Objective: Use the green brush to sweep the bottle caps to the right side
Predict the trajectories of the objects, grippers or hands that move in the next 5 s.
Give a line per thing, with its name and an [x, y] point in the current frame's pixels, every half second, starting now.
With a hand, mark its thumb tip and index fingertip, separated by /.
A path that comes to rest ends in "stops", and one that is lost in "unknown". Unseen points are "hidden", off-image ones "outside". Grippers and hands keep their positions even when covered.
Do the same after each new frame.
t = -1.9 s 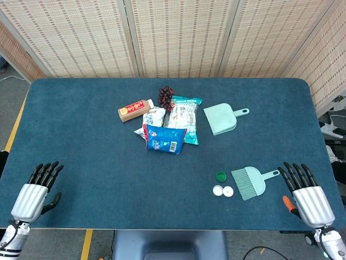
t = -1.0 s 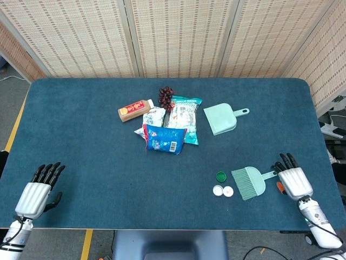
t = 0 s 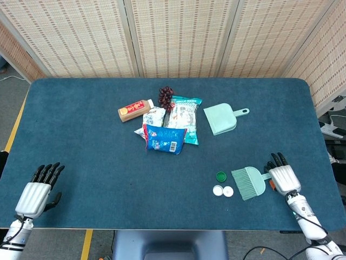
green hand brush: [252, 183] [252, 183] [252, 183] [250, 177] [237, 179] [223, 184] [227, 181] [241, 170] [256, 161] [249, 160] [230, 169]
green bottle cap: [221, 177] [221, 177] [221, 177] [221, 177] [221, 177] hidden hidden hidden hidden hidden [261, 154]
white bottle cap: [218, 191] [218, 191] [218, 191] [218, 191] [218, 191] hidden hidden [226, 184] [222, 188] stops
white bottle cap: [228, 192] [228, 192] [228, 192] [228, 192] hidden hidden hidden hidden [250, 188] stops
right robot hand: [271, 181]/[265, 168] [269, 182]/[265, 170] [269, 182]/[265, 170] [268, 179]/[265, 167] [256, 177]/[249, 166] [238, 177]/[229, 169] [245, 171]/[240, 165] [259, 161]/[257, 156] [274, 153]/[271, 148] [266, 154]/[259, 146] [246, 162]/[235, 154]

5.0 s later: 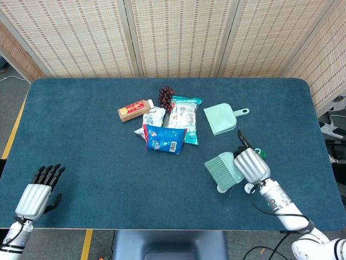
green hand brush: [230, 169] [216, 187] [233, 187] [256, 183] [277, 172] [254, 170] [232, 172] [224, 177] [240, 174] [257, 167] [243, 170]
white bottle cap: [222, 188] hidden hidden [232, 184] [224, 186] [224, 186] [224, 186] hidden [232, 184] [241, 193] [242, 194]
white bottle cap: [250, 188] [250, 188] hidden hidden hidden hidden [275, 170] stops
right robot hand: [246, 162]/[235, 154] [235, 175]/[229, 169] [251, 177]/[248, 173] [273, 174]/[270, 169] [296, 163]/[292, 160] [273, 162]/[268, 157] [251, 163]/[247, 158] [243, 166]/[240, 162] [258, 165]/[254, 161] [274, 159]/[270, 155] [262, 161]/[260, 156]

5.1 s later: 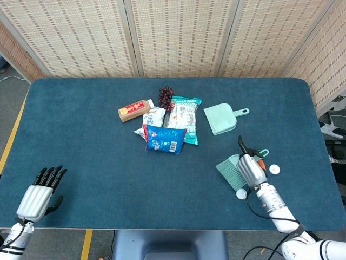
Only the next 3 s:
green hand brush: [240, 170] [227, 188] [245, 185] [262, 177] [284, 166] [253, 174] [234, 185]
white bottle cap: [242, 194] hidden hidden hidden hidden hidden [276, 173]
right robot hand: [260, 161]/[258, 157] [245, 177]/[243, 172] [262, 175]/[258, 173] [279, 168]/[275, 166] [302, 159]/[297, 157] [276, 168]/[271, 162] [250, 179]/[242, 172]

